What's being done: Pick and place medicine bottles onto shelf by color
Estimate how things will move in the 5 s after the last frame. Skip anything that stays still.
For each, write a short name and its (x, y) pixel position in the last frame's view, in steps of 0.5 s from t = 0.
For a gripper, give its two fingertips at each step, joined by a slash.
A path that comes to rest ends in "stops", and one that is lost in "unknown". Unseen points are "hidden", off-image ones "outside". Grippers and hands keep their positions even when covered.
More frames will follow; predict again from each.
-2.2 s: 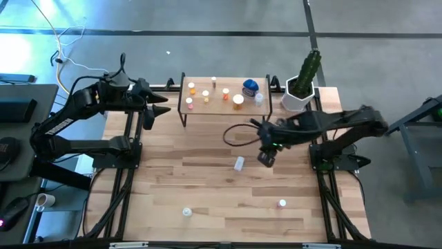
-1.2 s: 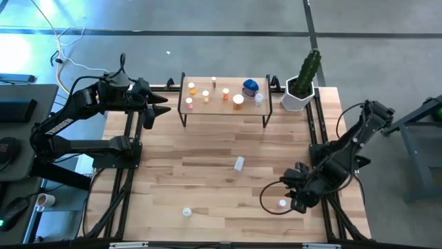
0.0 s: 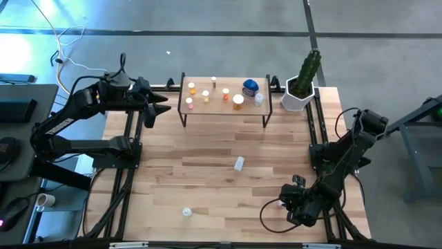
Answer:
small pink bottle with white cap: (281, 204) (281, 204) hidden hidden hidden (270, 196) (253, 173) (244, 141) (244, 110) hidden hidden
robot's right gripper: (282, 205)/(283, 198) (284, 207)/(285, 200) (282, 207)/(284, 198) (280, 208)/(282, 199) (279, 204)/(280, 200) (269, 198)/(271, 194) (252, 176)/(254, 173) (237, 143)/(240, 141) (243, 112)/(246, 109) (258, 75)/(261, 73) (265, 70)/(269, 69)

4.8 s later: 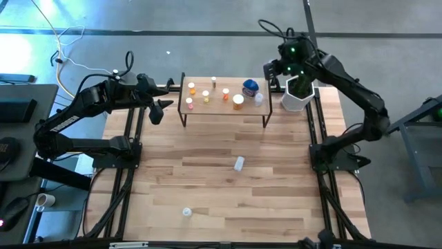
robot's left gripper: (169, 93)/(173, 101) (169, 93)/(173, 101) (167, 90)/(172, 99) (166, 88)/(171, 96) (166, 88)/(171, 96) (166, 88)/(171, 97) (166, 88)/(171, 97) (166, 88)/(171, 96) (167, 92)/(172, 99) (174, 115)/(176, 124) (177, 147)/(177, 158)
robot's right gripper: (267, 66)/(271, 64) (262, 77)/(265, 75) (262, 81)/(265, 79) (263, 83)/(266, 81) (263, 85)/(266, 82) (263, 87)/(266, 84) (262, 87)/(266, 83) (260, 84)/(265, 79) (261, 73)/(266, 68) (263, 65)/(268, 60) (261, 73)/(266, 68)

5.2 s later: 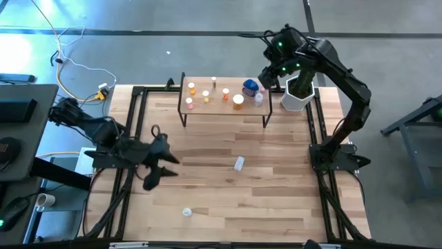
white medicine bottle: (187, 212) (187, 212) (187, 212) (187, 212) (187, 212) (187, 212) (188, 211) (192, 207) (195, 202) (199, 191) (203, 159)
robot's left gripper: (180, 163)/(178, 174) (181, 186)/(180, 197) (180, 192)/(180, 204) (177, 198)/(180, 209) (183, 207)/(186, 218) (186, 205)/(190, 215) (187, 206)/(190, 216) (187, 209)/(189, 214) (189, 206)/(191, 212) (199, 190)/(201, 196) (206, 156)/(207, 162)
robot's right gripper: (260, 76)/(266, 71) (258, 89)/(263, 83) (256, 95)/(261, 89) (254, 98)/(259, 92) stops

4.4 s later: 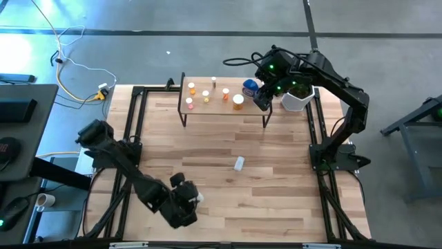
white medicine bottle: (198, 198) (202, 165) (207, 133) (201, 100) (193, 70) (201, 71) (208, 81) (214, 94) (217, 101) stops
robot's left gripper: (197, 195)/(199, 201) (206, 163)/(207, 169) (205, 131)/(206, 137) (200, 99)/(202, 105) (191, 68)/(193, 74) (199, 72)/(201, 77) (208, 69)/(210, 74) (214, 88)/(215, 93) (216, 99)/(217, 104) stops

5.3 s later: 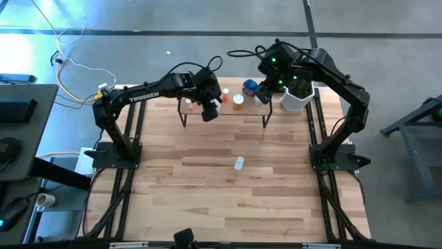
robot's left gripper: (214, 99)/(217, 107) (215, 96)/(218, 104) (210, 92)/(212, 101) (201, 108)/(202, 116) (192, 120)/(193, 127) stops
robot's right gripper: (257, 91)/(262, 85) (257, 91)/(262, 85) (257, 90)/(263, 85) (258, 97)/(264, 93) (262, 120)/(269, 115) (260, 149)/(267, 144) (244, 162)/(251, 159) (238, 163)/(245, 162) (238, 162)/(246, 162) (242, 164)/(251, 166) (230, 162)/(237, 165)

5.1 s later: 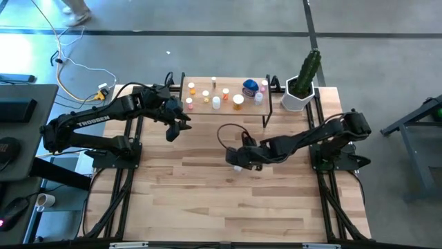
white medicine bottle: (239, 164) (239, 164) (239, 164) (239, 164) hidden hidden hidden (211, 148) (200, 150) (196, 150) (194, 147)
robot's left gripper: (191, 121)/(191, 128) (191, 120)/(191, 127) (191, 120)/(191, 127) (191, 120)/(191, 127) (191, 120)/(191, 127) (188, 119)/(189, 126) (186, 123)/(186, 130) (187, 131)/(185, 139) (193, 138)/(189, 147) stops
robot's right gripper: (228, 161)/(235, 163) (226, 154)/(233, 155) (232, 159)/(240, 161) (235, 164)/(243, 165) (235, 167)/(243, 168) (232, 169)/(237, 168) (221, 160)/(226, 159) (213, 158)/(218, 155) (201, 157)/(204, 153) (197, 158)/(201, 152) (195, 155)/(198, 150)

